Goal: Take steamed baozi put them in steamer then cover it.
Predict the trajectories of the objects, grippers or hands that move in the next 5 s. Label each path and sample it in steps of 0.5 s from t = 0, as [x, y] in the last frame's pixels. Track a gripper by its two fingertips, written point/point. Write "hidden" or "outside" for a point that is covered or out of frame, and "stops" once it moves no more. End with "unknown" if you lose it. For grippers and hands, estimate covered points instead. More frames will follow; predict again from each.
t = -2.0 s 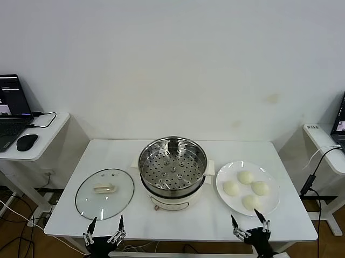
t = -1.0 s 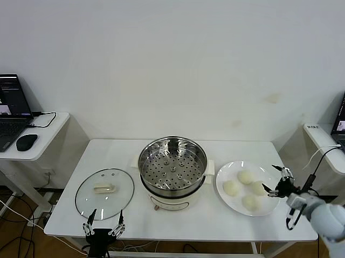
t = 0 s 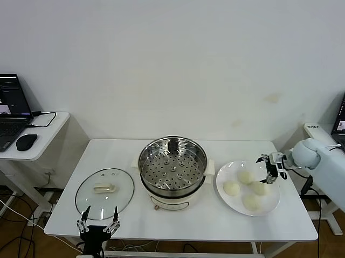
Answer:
white baozi: [246, 177] [246, 177] [246, 177] [245, 176] [247, 171] [237, 147] [206, 137] [177, 143] [170, 150] stops
robot's left gripper: [90, 207]/[116, 208] [88, 208]/[114, 208] [86, 207]/[112, 208] [85, 207]/[111, 208] [84, 206]/[110, 206] [85, 203]/[111, 204] [82, 201]/[108, 202] [77, 200]/[104, 200] stops
robot's right gripper: [255, 165]/[258, 183] [248, 166]/[252, 183] [245, 168]/[249, 184] [245, 171]/[247, 183] [246, 163]/[249, 174] [233, 133]/[236, 145] [191, 129]/[197, 141] [166, 143]/[176, 153] [165, 146]/[176, 153] [163, 147]/[178, 154] [172, 133]/[187, 147]

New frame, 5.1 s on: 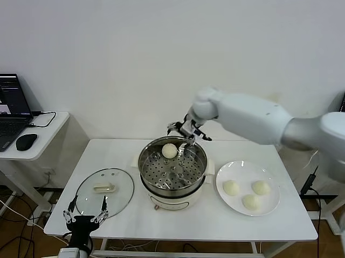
white baozi: [231, 188] [231, 188] [231, 188] [231, 188] [231, 188] [231, 187] [233, 182] [222, 174] [199, 166] [176, 157] [167, 158]
robot's left gripper: [77, 196]/[104, 197] [78, 194]/[105, 195] [76, 196]/[103, 197] [71, 198]/[98, 198] [70, 198]/[98, 198] [70, 198]/[97, 198] [71, 196]/[99, 196] [75, 193]/[102, 193] [73, 191]/[101, 191] [68, 190]/[96, 190] [66, 190]/[94, 190]
robot's right gripper: [180, 130]/[193, 145] [223, 142]/[230, 161] [242, 167]/[248, 186] [239, 175]/[244, 194] [232, 179]/[236, 197] [232, 182]/[234, 195] [235, 176]/[238, 189] [239, 154]/[241, 168] [208, 144]/[211, 158] [176, 151]/[177, 165] [160, 157]/[160, 171]

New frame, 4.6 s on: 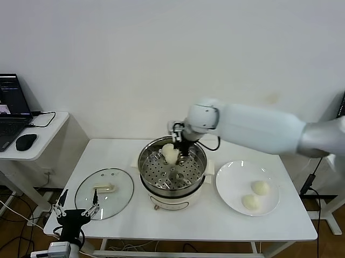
white baozi: [172, 156] [166, 159] [160, 161] [155, 163] stops
white baozi: [251, 202] [251, 202] [251, 202] [251, 202] [251, 202] [251, 202] [251, 202] [251, 202] [251, 201] [251, 195] [246, 176]
robot's left gripper: [67, 191]/[95, 190] [66, 190]/[94, 190] [65, 191]/[93, 190] [66, 190]/[94, 190] [70, 192]/[98, 192] [69, 195]/[97, 195] [66, 198]/[94, 197] [66, 198]/[94, 198] [66, 198]/[94, 198] [66, 196]/[94, 196] [65, 193]/[93, 193]
robot's right gripper: [171, 152]/[172, 166] [158, 157]/[159, 171] [159, 151]/[159, 170] [191, 141]/[196, 160] [240, 153]/[246, 173] [258, 176]/[263, 197] [257, 187]/[262, 207] [252, 192]/[257, 212] [250, 194]/[254, 209] [252, 190]/[255, 205] [243, 164]/[246, 179]

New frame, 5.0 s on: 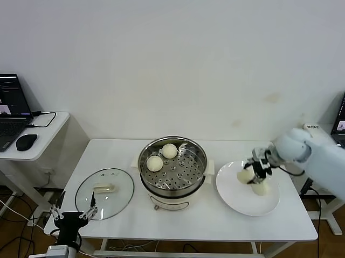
white baozi: [246, 176] [213, 169] [180, 163] [169, 173] [168, 178] stops
robot's left gripper: [65, 193]/[93, 193] [62, 191]/[91, 191] [55, 191]/[85, 189] [54, 190]/[84, 188] [54, 190]/[84, 188] [52, 187]/[82, 185] [55, 185]/[85, 184] [58, 186]/[87, 185] [54, 188]/[84, 187] [53, 189]/[83, 188] [53, 190]/[83, 189]
robot's right gripper: [243, 164]/[246, 179] [208, 139]/[212, 154] [171, 154]/[180, 167] [161, 171]/[175, 179] [159, 173]/[177, 181] [169, 155]/[187, 167] [215, 146]/[226, 165] [254, 162]/[261, 181] [266, 175]/[271, 193] [260, 178]/[265, 196] [262, 182]/[265, 196]

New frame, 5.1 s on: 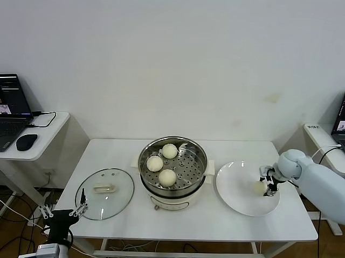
white baozi: [260, 188] [260, 186] [243, 164] [224, 148] [201, 154] [183, 160] [184, 162] stops
robot's left gripper: [53, 191]/[83, 189] [53, 189]/[83, 188] [54, 187]/[84, 186] [56, 186]/[86, 184] [52, 187]/[82, 185] [51, 188]/[81, 186] [51, 187]/[81, 185] [53, 186]/[82, 184] [56, 188]/[85, 186] [60, 187]/[88, 187] [76, 186]/[95, 197]
robot's right gripper: [261, 182]/[264, 196] [261, 181]/[264, 192] [253, 159]/[256, 171] [218, 142]/[221, 155] [189, 147]/[190, 159] [186, 156]/[186, 168] [187, 154]/[187, 170] [191, 145]/[189, 165] [203, 139]/[191, 156] [235, 145]/[216, 155] [287, 189]/[264, 190]

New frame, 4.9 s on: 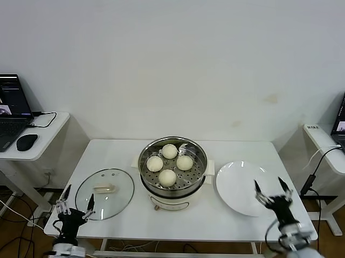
glass lid with cream handle: [105, 194] [105, 194] [105, 194] [104, 194] [104, 192] [105, 191] [102, 189] [94, 180] [82, 162] [114, 163] [149, 160]
robot's left gripper: [70, 186]/[92, 194] [91, 185]/[99, 198] [97, 177]/[100, 190] [97, 171]/[99, 183] [97, 167]/[100, 180] [99, 173]/[101, 178] [99, 175]/[100, 176] [88, 164]/[88, 165] [74, 142]/[75, 144] [105, 140]/[106, 142] [141, 138]/[142, 139]
robot's right gripper: [279, 180]/[257, 181] [304, 212]/[279, 210] [309, 226]/[283, 223] [309, 232]/[283, 228] [307, 233]/[281, 229] [305, 234]/[279, 230] [304, 233]/[278, 230] [299, 231]/[273, 229] [293, 228]/[268, 227] [284, 224]/[259, 224] [279, 222]/[255, 223]

